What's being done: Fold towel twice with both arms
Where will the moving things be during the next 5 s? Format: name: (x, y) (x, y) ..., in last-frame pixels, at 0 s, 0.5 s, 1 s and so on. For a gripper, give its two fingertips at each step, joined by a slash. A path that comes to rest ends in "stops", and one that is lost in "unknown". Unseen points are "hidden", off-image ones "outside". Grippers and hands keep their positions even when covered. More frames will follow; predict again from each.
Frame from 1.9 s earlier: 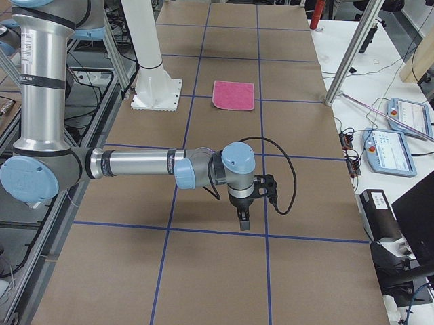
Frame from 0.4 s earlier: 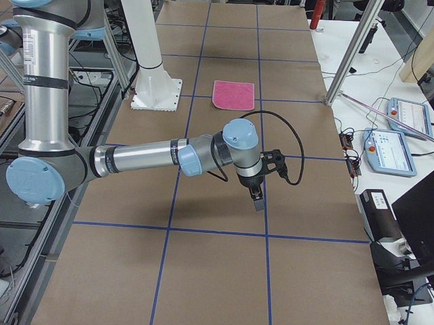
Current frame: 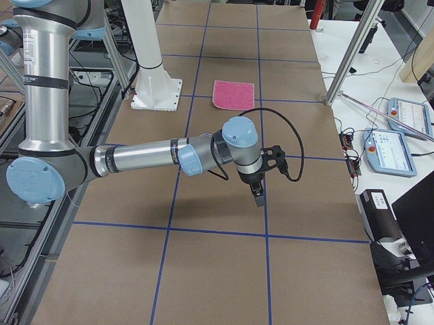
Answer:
robot's left gripper: outside (259, 1)/(255, 5) (251, 17)/(250, 19) (243, 38)/(244, 40) (233, 54)/(234, 56) (225, 62)/(227, 64) stops
robot's right gripper: (255, 180)/(261, 202) (254, 153)/(257, 175) (251, 130)/(249, 149) (247, 119)/(242, 136) (236, 109)/(229, 124) (229, 100)/(220, 114) (224, 95)/(215, 107) (221, 97)/(213, 105) (217, 99)/(212, 105) stops

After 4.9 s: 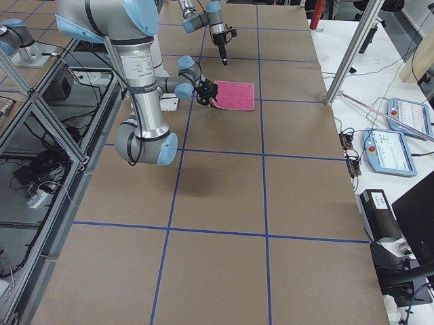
robot's left gripper: (224, 64)/(225, 66) (224, 64)/(225, 66) (220, 68)/(221, 71) (219, 75)/(220, 77) (220, 78)/(221, 81) (219, 79)/(220, 82) (217, 80)/(218, 83) stops

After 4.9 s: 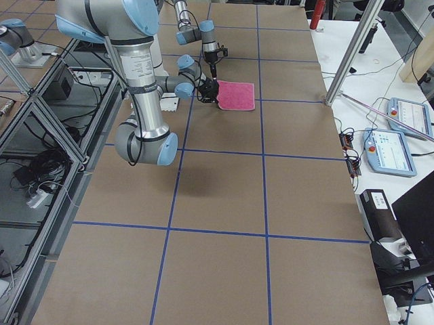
robot's left gripper: (215, 82)/(215, 84) (215, 82)/(215, 83) (215, 82)/(215, 83) (215, 82)/(215, 83) (214, 82)/(214, 82) (213, 77)/(213, 77) (212, 75)/(212, 75) (219, 75)/(219, 75) (229, 75)/(229, 75) (238, 76)/(238, 76) (240, 77)/(240, 77)
robot's right gripper: (217, 103)/(217, 103) (217, 103)/(217, 103) (217, 103)/(217, 103) (217, 103)/(217, 103) (218, 103)/(218, 103) (216, 100)/(216, 100) (215, 99)/(215, 99) (227, 102)/(227, 102) (236, 101)/(236, 101) (241, 101)/(241, 101) (244, 101)/(244, 101)

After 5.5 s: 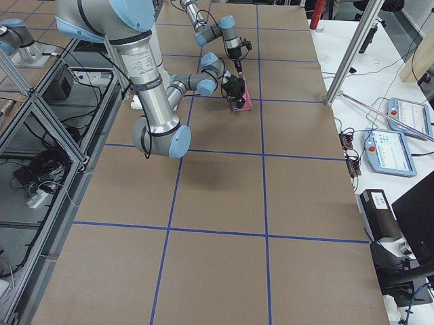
robot's left gripper: (241, 78)/(241, 78) (242, 80)/(242, 80) (242, 80)/(242, 80) (243, 76)/(245, 80) (241, 72)/(243, 76) (238, 73)/(241, 77) (232, 77)/(238, 80) (228, 81)/(233, 84) stops
robot's right gripper: (244, 102)/(244, 102) (245, 102)/(245, 102) (246, 102)/(246, 102) (254, 95)/(247, 104) (259, 91)/(253, 105) (266, 96)/(264, 110) (271, 105)/(271, 119) stops

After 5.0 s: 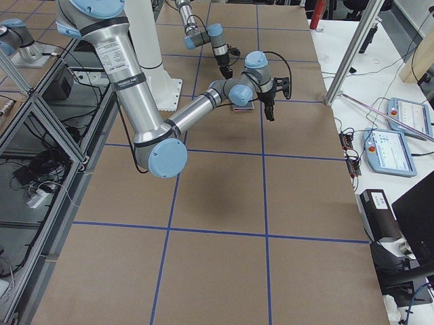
robot's left gripper: (228, 84)/(230, 85) (229, 84)/(230, 84) (229, 83)/(230, 83) (229, 80)/(229, 80) (225, 71)/(225, 72) (226, 74)/(226, 74) (226, 77)/(226, 77) (228, 82)/(228, 82) (230, 88)/(230, 88) (231, 91)/(231, 91) (235, 90)/(235, 90)

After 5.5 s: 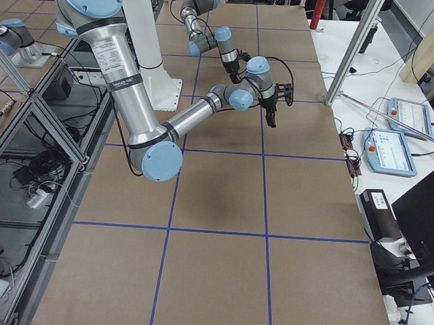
robot's left gripper: (239, 92)/(240, 93) (241, 94)/(241, 95) (242, 97)/(242, 97) (241, 97)/(242, 98) (242, 90)/(247, 96) (246, 68)/(247, 76) (252, 32)/(249, 41) (257, 1)/(252, 10) outside outside outside
robot's right gripper: (274, 112)/(274, 127) (274, 112)/(274, 127) (274, 112)/(274, 127) (274, 112)/(274, 127) (275, 113)/(274, 127) (278, 126)/(279, 141) (281, 170)/(287, 189) (271, 224)/(277, 250) (269, 220)/(273, 247) (269, 205)/(271, 230) (265, 205)/(267, 229)

